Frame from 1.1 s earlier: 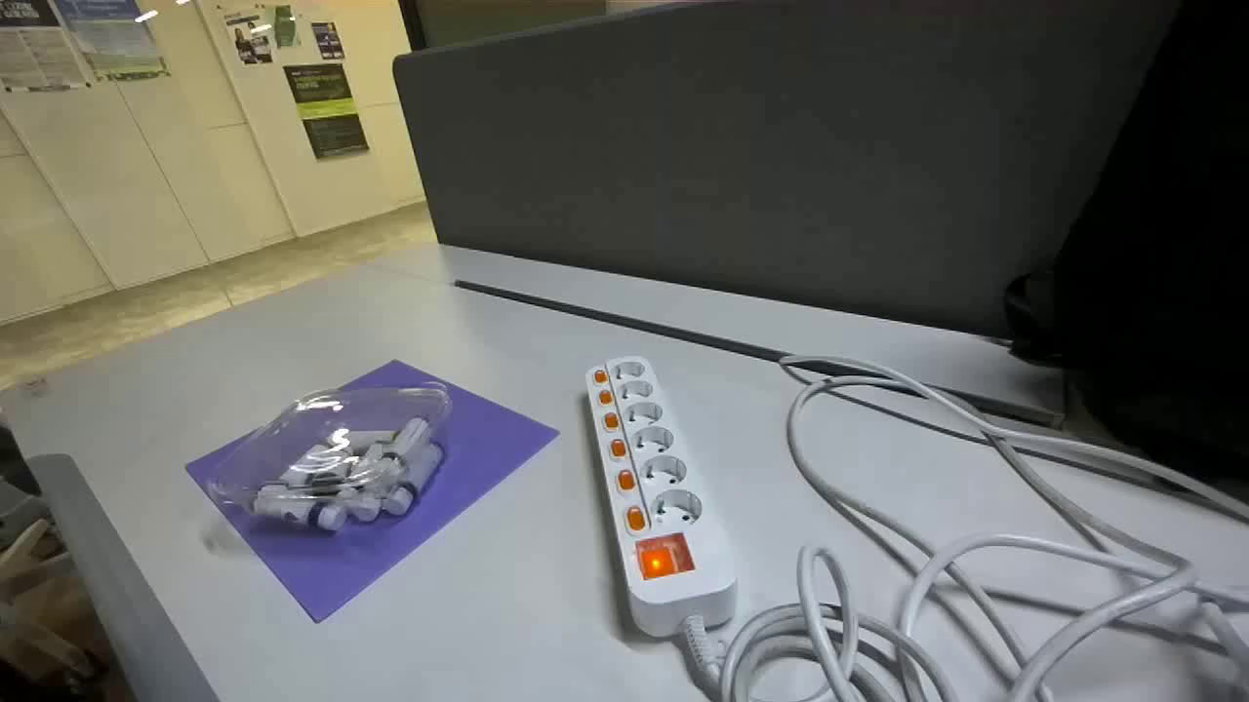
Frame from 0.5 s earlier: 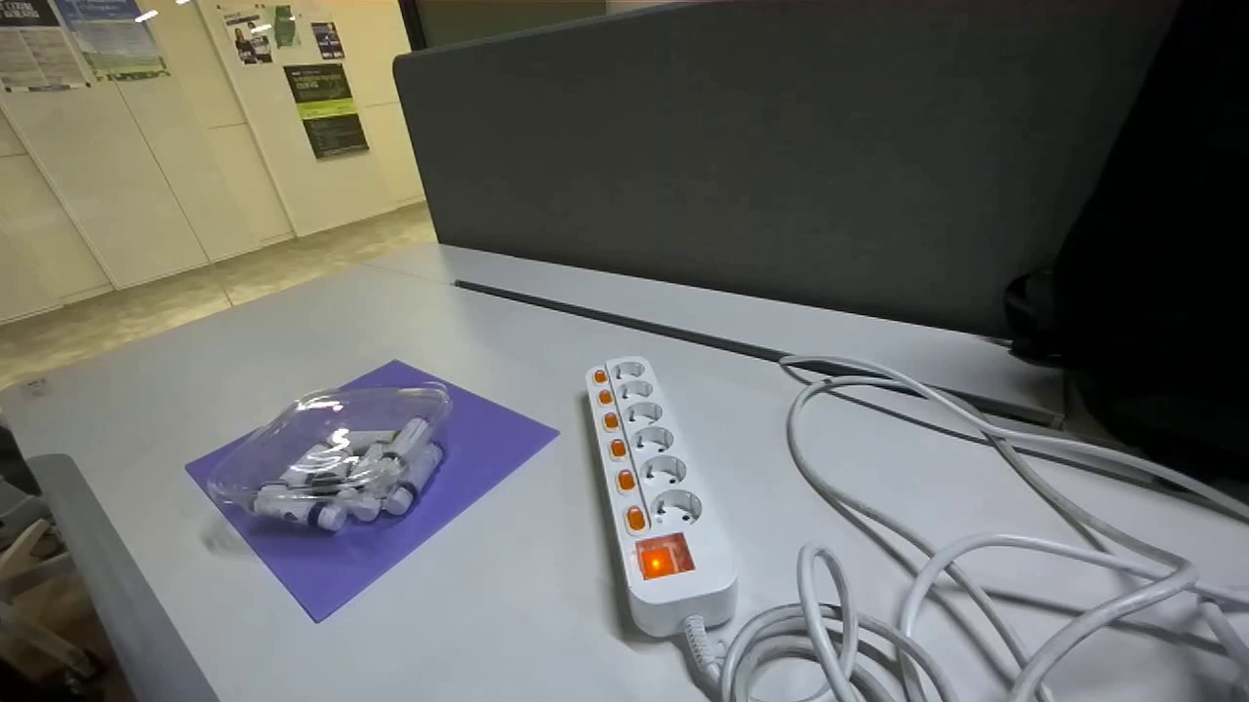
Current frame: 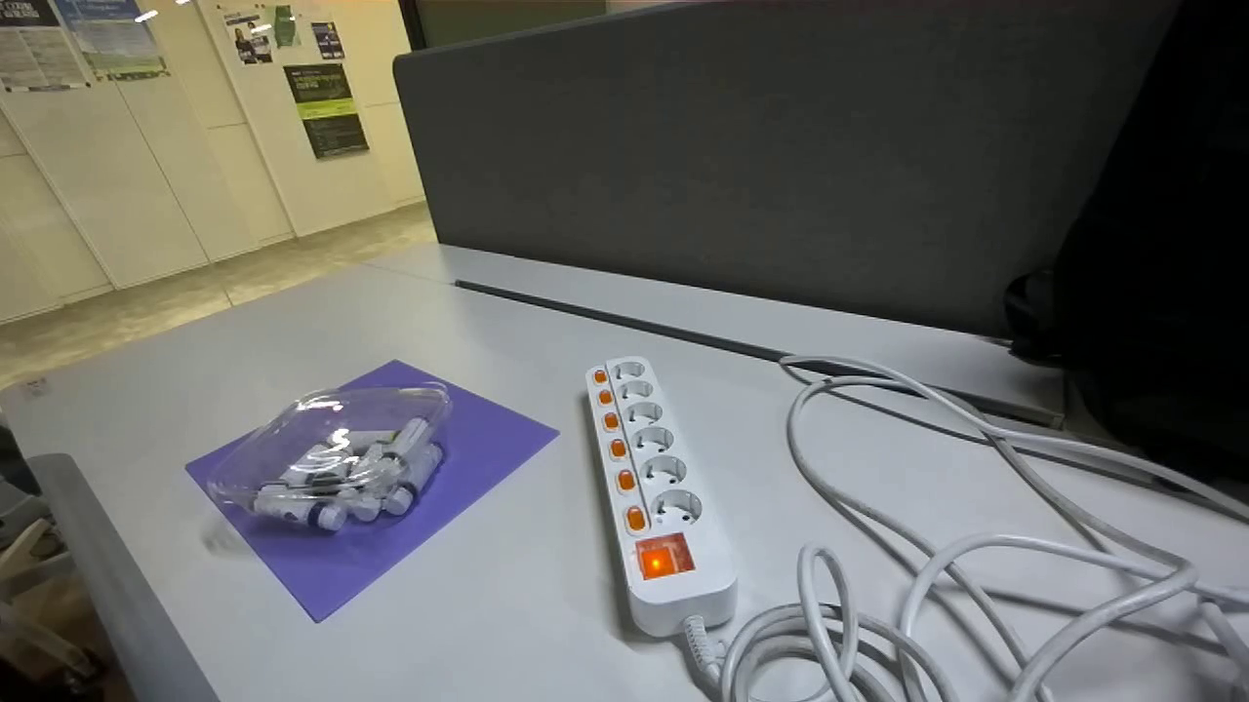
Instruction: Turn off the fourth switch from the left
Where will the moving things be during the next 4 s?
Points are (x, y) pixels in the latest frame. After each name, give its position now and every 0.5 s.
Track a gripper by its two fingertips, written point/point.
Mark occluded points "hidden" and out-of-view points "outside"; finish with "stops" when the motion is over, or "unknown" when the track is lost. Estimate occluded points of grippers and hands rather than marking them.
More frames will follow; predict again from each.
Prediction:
gripper: outside (406, 66)/(385, 71) (518, 210)/(503, 197) (545, 283)/(545, 283) (556, 300)/(556, 299) (614, 386)/(614, 385) (626, 414)/(626, 414) (622, 434)/(621, 434) (623, 441)/(622, 440)

